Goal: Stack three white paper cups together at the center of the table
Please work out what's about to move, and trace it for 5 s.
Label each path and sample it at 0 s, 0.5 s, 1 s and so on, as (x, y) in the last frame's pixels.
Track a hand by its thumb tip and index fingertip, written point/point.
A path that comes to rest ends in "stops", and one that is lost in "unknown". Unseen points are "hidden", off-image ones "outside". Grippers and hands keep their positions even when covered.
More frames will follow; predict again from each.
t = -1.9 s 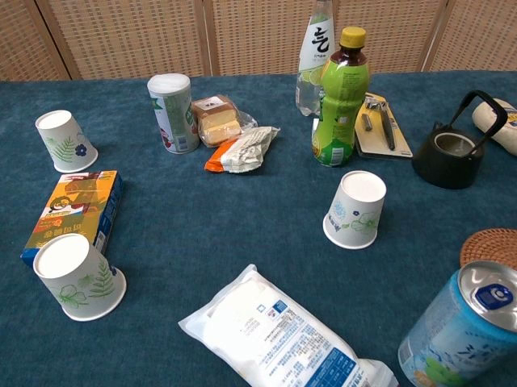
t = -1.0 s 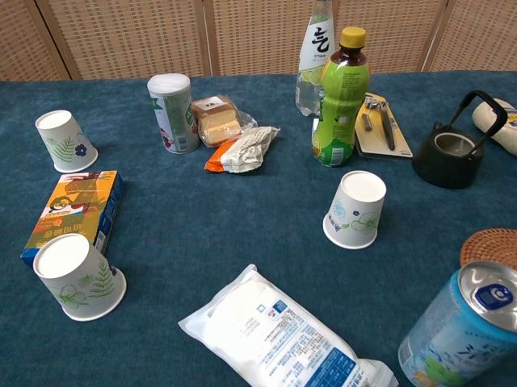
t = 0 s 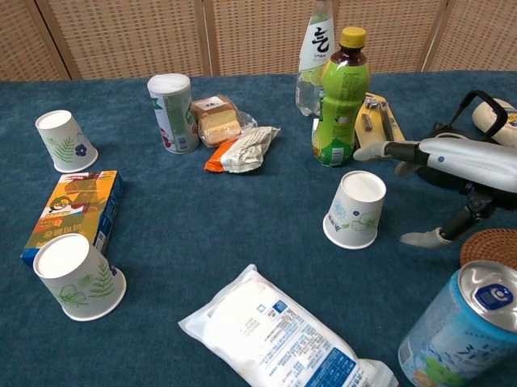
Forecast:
white floral paper cup: (355, 211) (355, 211) (356, 216) (301, 206) (252, 210) (248, 213) stops
right robot hand: (403, 239)/(355, 156) (376, 237)/(335, 174) (372, 230)/(338, 186) (316, 221)/(283, 177) (264, 222)/(234, 173) (265, 219)/(225, 149) (288, 166)/(246, 89) (439, 60)/(454, 2) outside outside outside

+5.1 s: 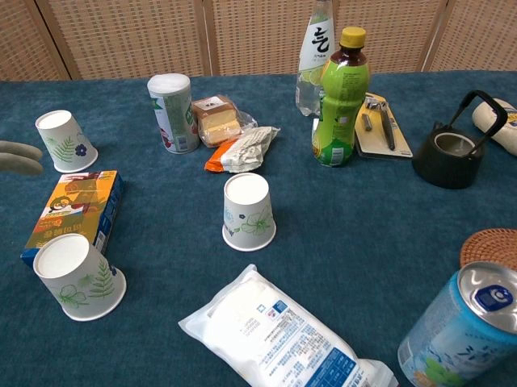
white floral paper cup: (80, 278) (80, 278) (87, 273) (90, 262) (112, 206) (178, 143) (226, 152) (239, 166) (241, 189) (247, 202) (247, 202)
left robot hand: (0, 262)/(40, 169) (26, 290)/(111, 207) (70, 291)/(144, 219) (81, 281)/(137, 229) (104, 223)/(157, 168) (172, 157)/(220, 101) (221, 164)/(265, 111) (234, 173)/(279, 118) (235, 168)/(288, 94) (198, 150)/(251, 73) (78, 119)/(128, 46)

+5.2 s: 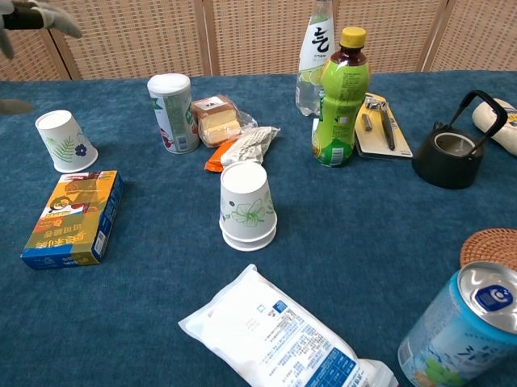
white floral paper cup: (67, 142) (67, 142) (67, 142) (67, 142) (67, 142) (68, 141) (69, 135) (69, 125) (80, 110) (173, 117) (213, 132)
left robot hand: (30, 107)/(79, 35) (0, 121)/(29, 56) (13, 139)/(48, 86) (34, 149)/(64, 98) (43, 151)/(68, 107) (50, 148)/(70, 110) (53, 139)/(70, 103) (51, 130)/(70, 91) (57, 115)/(85, 71) (151, 121)/(178, 74) (190, 136)/(221, 87)

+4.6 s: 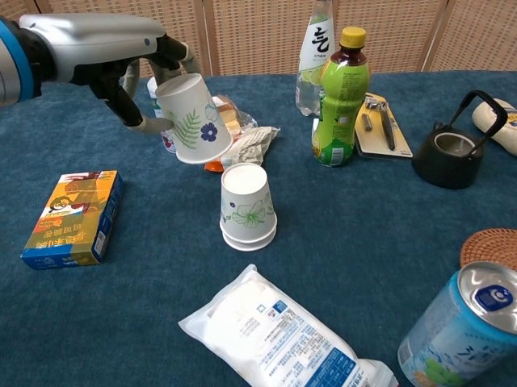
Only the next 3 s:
white floral paper cup: (247, 202) (247, 202) (247, 204) (244, 211) (243, 215) stops
white floral paper cup: (193, 120) (218, 136) (236, 159) (242, 195) (242, 209) stops
left robot hand: (171, 124)/(199, 76) (195, 139)/(226, 90) (213, 162)/(247, 113) (221, 197)/(257, 153) (212, 203)/(263, 147) (153, 161)/(214, 91) outside

